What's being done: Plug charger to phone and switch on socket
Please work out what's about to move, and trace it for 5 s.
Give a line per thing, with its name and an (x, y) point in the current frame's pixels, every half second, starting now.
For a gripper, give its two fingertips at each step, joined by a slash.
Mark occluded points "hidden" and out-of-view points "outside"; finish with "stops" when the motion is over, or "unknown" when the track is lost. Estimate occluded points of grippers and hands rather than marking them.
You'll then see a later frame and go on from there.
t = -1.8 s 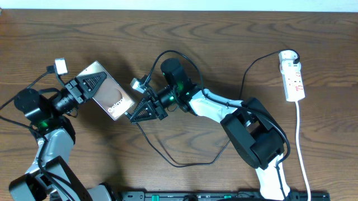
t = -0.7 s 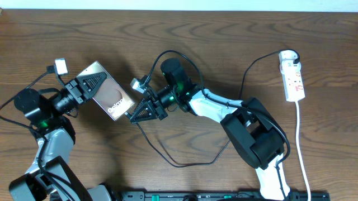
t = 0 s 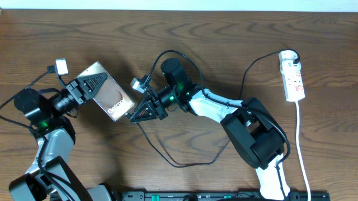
Galaxy smartphone: (106, 92) (106, 91) (104, 89) (104, 89) (105, 89) (109, 91) (106, 92) (99, 97) (100, 99) (108, 113) (112, 123)
black charger cable: (223, 150) (223, 150) (222, 148) (222, 147) (222, 147) (222, 149) (220, 148) (219, 146) (219, 147) (225, 157) (228, 161)
robot's left gripper: (105, 76)/(106, 76) (105, 75)/(105, 75) (103, 73)/(103, 73) (104, 74)/(104, 74) (107, 73)/(107, 73) (112, 76)/(112, 76) (106, 76)/(106, 76) (96, 83)/(96, 82) (97, 84)/(97, 84) (104, 102)/(104, 101) (105, 114)/(106, 114)
robot's right gripper: (132, 119)/(132, 119) (131, 119)/(131, 119) (129, 116)/(129, 116) (129, 115)/(129, 115) (129, 116)/(129, 116) (131, 117)/(127, 107) (134, 110)/(131, 99) (151, 77)/(154, 73) (159, 79)/(174, 81) (188, 77)/(213, 77) (190, 77)/(216, 77)

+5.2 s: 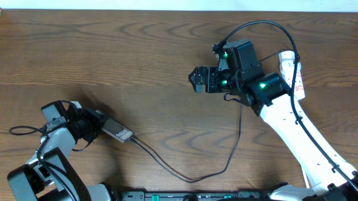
Galaxy smartphone: (112, 126) (114, 130) (115, 129) (120, 124) stops
robot's left gripper: (105, 117)/(105, 116) (105, 122)/(106, 121) (104, 124)/(107, 118) (103, 124)/(108, 115) (101, 123)/(109, 106) (89, 109)/(100, 92) (87, 89)/(107, 75) (104, 75)/(133, 72) stops
robot's right gripper: (190, 77)/(216, 77) (190, 77)/(216, 77) (190, 77)/(216, 77) (190, 77)/(216, 77) (190, 77)/(216, 77) (191, 77)/(217, 77) (191, 75)/(217, 74) (191, 75)/(217, 75) (195, 77)/(221, 77) (234, 70)/(263, 76) (293, 78)/(324, 93)

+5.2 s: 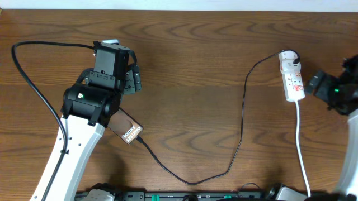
robot's right gripper: (311, 83)/(338, 99) (313, 68)/(330, 81) (300, 55)/(322, 64) (286, 64)/(305, 69) (282, 64)/(301, 68) (281, 67)/(300, 72) (281, 66)/(299, 73) (280, 66)/(298, 72) (279, 65)/(297, 72) (281, 64)/(298, 74) (296, 54)/(317, 65)

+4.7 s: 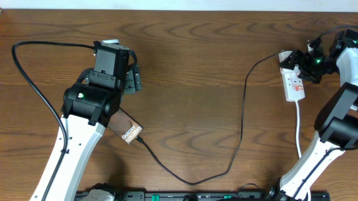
robot's left gripper: (102, 74)/(132, 72) (102, 74)/(132, 72) (102, 74)/(132, 72) (102, 74)/(132, 72) (102, 74)/(131, 72) (102, 74)/(131, 72) (102, 74)/(131, 72) (102, 74)/(131, 72) (101, 80)/(130, 78) (94, 80)/(125, 76) (88, 87)/(116, 80)
robot's right gripper: (283, 65)/(300, 75) (311, 42)/(336, 54) (314, 35)/(346, 44) (278, 52)/(310, 57) (268, 83)/(301, 87) (267, 96)/(298, 105) stops

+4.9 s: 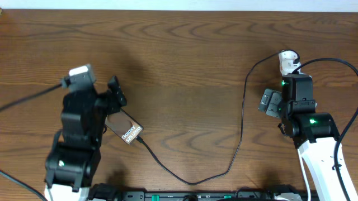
robot's left gripper: (87, 85)/(116, 77) (97, 96)/(122, 94) (95, 106)/(120, 104) (90, 113)/(115, 110) (91, 115)/(117, 113) stops
robot's right gripper: (268, 96)/(298, 105) (268, 96)/(298, 105) (268, 96)/(298, 105) (268, 96)/(298, 105) (268, 96)/(298, 105) (268, 96)/(298, 105) (268, 96)/(298, 105) (268, 96)/(298, 105) (268, 93)/(299, 102) (258, 106)/(285, 113) (256, 117)/(282, 122)

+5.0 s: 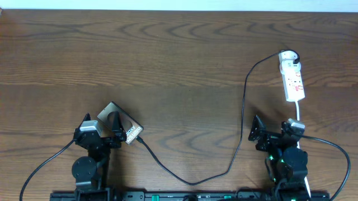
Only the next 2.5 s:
robot's right gripper: (256, 117)/(282, 122) (256, 117)/(287, 117) stops

